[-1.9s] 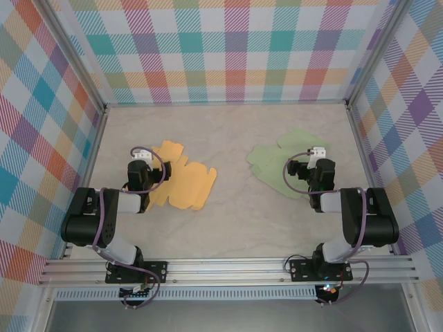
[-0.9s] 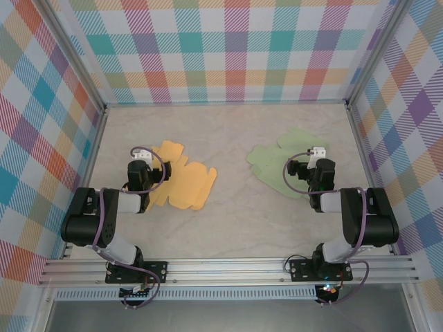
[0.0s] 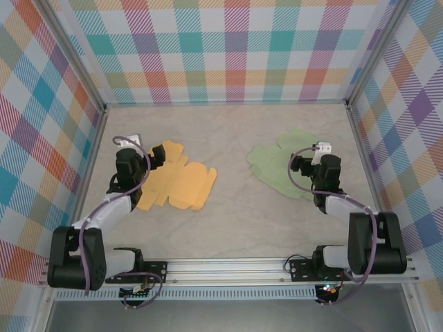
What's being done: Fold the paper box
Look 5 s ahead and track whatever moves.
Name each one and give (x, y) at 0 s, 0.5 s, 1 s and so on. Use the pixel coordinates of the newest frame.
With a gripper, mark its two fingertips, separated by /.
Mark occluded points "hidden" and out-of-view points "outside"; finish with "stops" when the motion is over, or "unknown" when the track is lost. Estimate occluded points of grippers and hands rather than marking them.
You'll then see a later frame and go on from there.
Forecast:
orange paper box blank: (174, 177) (174, 177) (174, 177) (174, 177) (174, 177) (174, 177) (182, 168) (190, 166) (201, 170) (206, 169) (208, 171)
robot's left gripper: (133, 150)/(157, 146) (117, 181)/(133, 162) (127, 212)/(141, 191) (137, 214)/(149, 196) (136, 214)/(147, 201) (138, 210)/(146, 200) (144, 192)/(151, 185) (154, 175)/(154, 175) (163, 170)/(163, 170) (170, 158)/(171, 158) (172, 159)/(172, 159)
robot's right gripper: (296, 154)/(320, 155) (291, 149)/(313, 154) (264, 157)/(284, 161) (262, 157)/(283, 162) (263, 155)/(285, 159) (236, 150)/(255, 153) (194, 140)/(209, 141) (196, 142)/(211, 143) (211, 151)/(229, 151) (242, 151)/(260, 152) (236, 149)/(250, 148)

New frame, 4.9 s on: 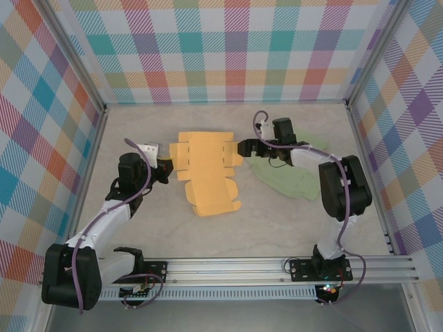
orange paper box blank: (208, 171) (208, 171) (207, 169) (206, 167) (207, 166) (205, 172) (205, 172) (209, 174) (214, 179) stops
robot's left gripper: (172, 160)/(172, 160) (172, 160)/(172, 160) (171, 160)/(171, 160) (170, 156)/(170, 156) (155, 120)/(176, 129) (180, 128)/(189, 145) (182, 133)/(188, 147) (185, 136)/(186, 139) (188, 144)/(188, 144) (196, 150)/(196, 150) (195, 154)/(195, 154)
robot's right gripper: (238, 148)/(253, 148) (232, 149)/(243, 149) (230, 147)/(236, 147) (235, 146)/(235, 146) (230, 151)/(230, 151) (230, 150)/(230, 150) (230, 151)/(230, 151) (230, 151)/(230, 151) (233, 150)/(234, 148) (240, 145)/(251, 143) (232, 132)/(243, 135)

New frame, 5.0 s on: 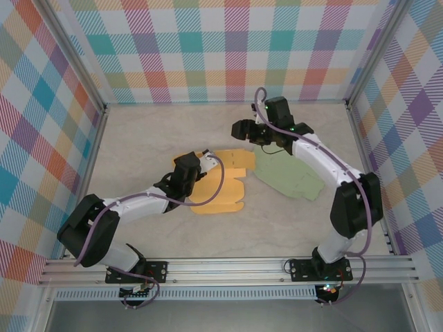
orange paper box blank: (215, 180) (215, 178) (215, 178) (216, 177) (216, 175) (217, 174) (218, 173) (219, 172) stops
robot's right gripper: (231, 132)/(243, 135) (220, 141)/(231, 144) (224, 143)/(235, 146) (226, 153)/(235, 156) (236, 154)/(253, 156) (250, 144)/(266, 148) (253, 135)/(266, 140) (240, 134)/(251, 138) (232, 135)/(243, 138) (229, 146)/(235, 148) (232, 151)/(241, 154)

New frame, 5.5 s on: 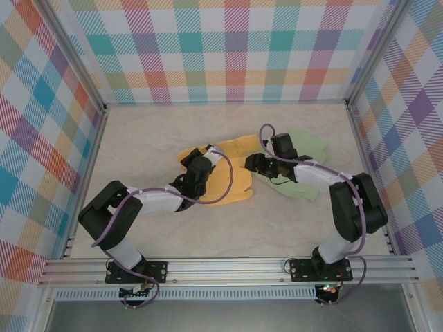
orange paper box blank: (221, 169) (222, 169) (223, 168) (224, 168) (222, 169) (223, 178) (225, 187) (227, 189) (226, 190) (226, 186) (228, 176)
robot's left gripper: (199, 149)/(199, 149) (199, 149)/(200, 149) (200, 149)/(200, 149) (200, 150)/(200, 150) (201, 149)/(201, 149) (203, 156)/(203, 156) (207, 161)/(207, 162) (213, 163)/(213, 163) (213, 165)/(213, 165) (214, 159)/(214, 159) (215, 149)/(215, 149)
robot's right gripper: (246, 165)/(255, 168) (243, 164)/(251, 166) (241, 158)/(246, 160) (242, 155)/(247, 157) (236, 157)/(241, 159) (237, 162)/(244, 164) (263, 161)/(274, 164) (270, 153)/(278, 157) (265, 167)/(272, 171) (260, 167)/(265, 171) (261, 142)/(266, 146)

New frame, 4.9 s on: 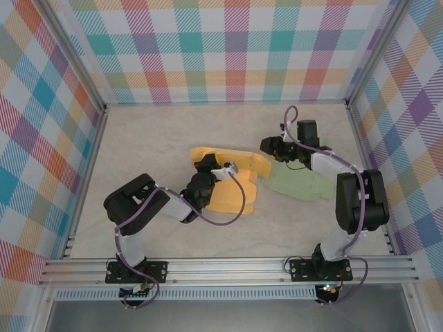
orange paper box blank: (228, 177) (227, 172) (225, 171) (223, 171) (222, 171) (223, 171) (224, 171) (225, 168) (228, 167) stops
robot's left gripper: (214, 152)/(214, 152) (213, 148)/(213, 148) (214, 148)/(214, 148) (211, 146)/(211, 146) (211, 146)/(211, 146) (212, 146)/(212, 146) (212, 148)/(212, 148) (212, 148)/(212, 148) (214, 148)/(214, 148) (200, 136)/(219, 149) (145, 146)/(175, 144)
robot's right gripper: (259, 147)/(264, 150) (271, 136)/(277, 140) (262, 148)/(267, 151) (254, 161)/(260, 163) (248, 164)/(256, 167) (245, 164)/(253, 166) (242, 159)/(251, 160) (242, 160)/(250, 159) (247, 155)/(249, 155) stops

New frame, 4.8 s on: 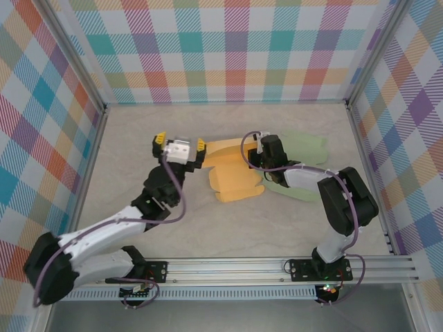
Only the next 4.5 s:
robot's left gripper: (167, 133)/(197, 139) (144, 158)/(171, 151) (169, 158)/(191, 151) (181, 159)/(201, 153) (190, 159)/(209, 151) (171, 171)/(189, 160) (187, 180)/(200, 174) (196, 166)/(204, 162) (212, 160)/(218, 159) (218, 158)/(223, 157)

